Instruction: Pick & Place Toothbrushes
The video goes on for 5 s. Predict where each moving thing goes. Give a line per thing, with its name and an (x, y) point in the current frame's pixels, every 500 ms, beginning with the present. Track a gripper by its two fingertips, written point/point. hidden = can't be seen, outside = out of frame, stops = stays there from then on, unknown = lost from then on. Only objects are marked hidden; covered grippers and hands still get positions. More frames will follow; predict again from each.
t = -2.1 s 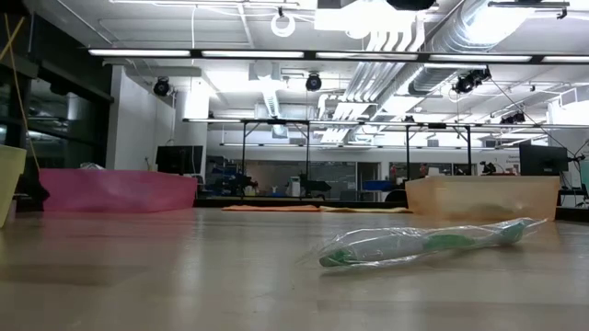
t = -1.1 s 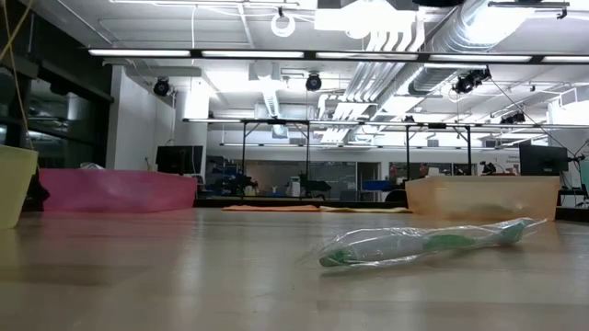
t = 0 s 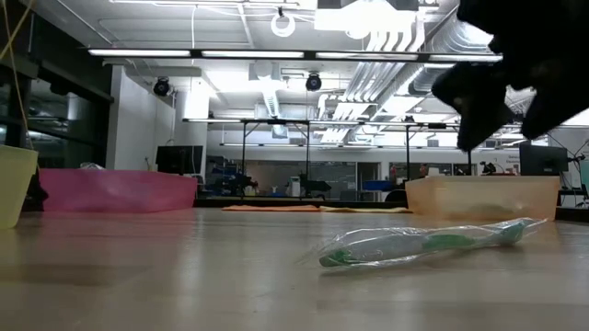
green and white toothbrush in clear wrapper: (425, 243) (425, 243) (389, 177) (357, 113) (341, 55) (334, 20) (341, 20) hidden hidden hidden hidden
robot's left gripper: outside outside (262, 3)/outside (292, 13)/outside (314, 16)/outside (295, 32)/(284, 24) (293, 28)/(292, 27) outside outside outside outside
robot's right gripper: (525, 125)/(468, 140) (542, 243)/(478, 231) (525, 232)/(521, 232) (441, 113)/(440, 114) (400, 40)/(400, 40) (395, 25)/(394, 26) (401, 21)/(400, 27) outside outside outside outside

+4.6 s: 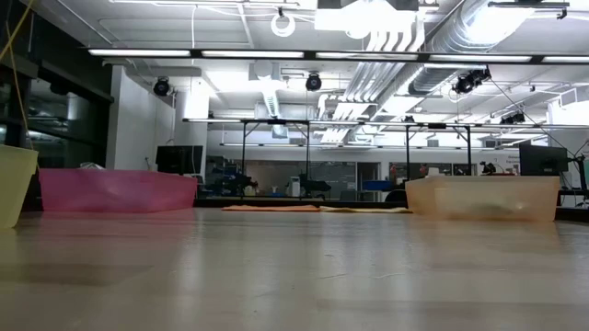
green and white toothbrush in clear wrapper: hidden hidden (461, 86) (461, 143) (463, 195) stops
robot's left gripper: outside outside outside outside outside (146, 7)/(139, 4) (151, 24)/(143, 19) (139, 34)/(133, 31) (155, 66)/(151, 64) stops
robot's right gripper: outside outside (449, 67)/(450, 68) (459, 123)/(464, 123) (451, 117)/(466, 120) (410, 25)/(421, 37) outside/(379, 6) outside/(449, 20) outside/(455, 5) outside/(446, 9) (464, 23)/(452, 47)

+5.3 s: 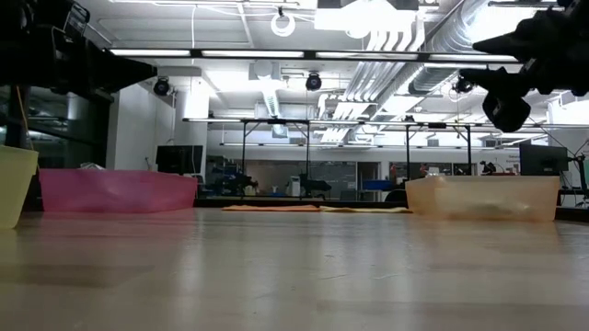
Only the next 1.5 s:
robot's left gripper: (156, 71)/(151, 69) (156, 72)/(151, 70) (154, 84)/(149, 83) (154, 85)/(149, 84)
robot's right gripper: (471, 49)/(460, 71) (471, 69)/(461, 90) stops

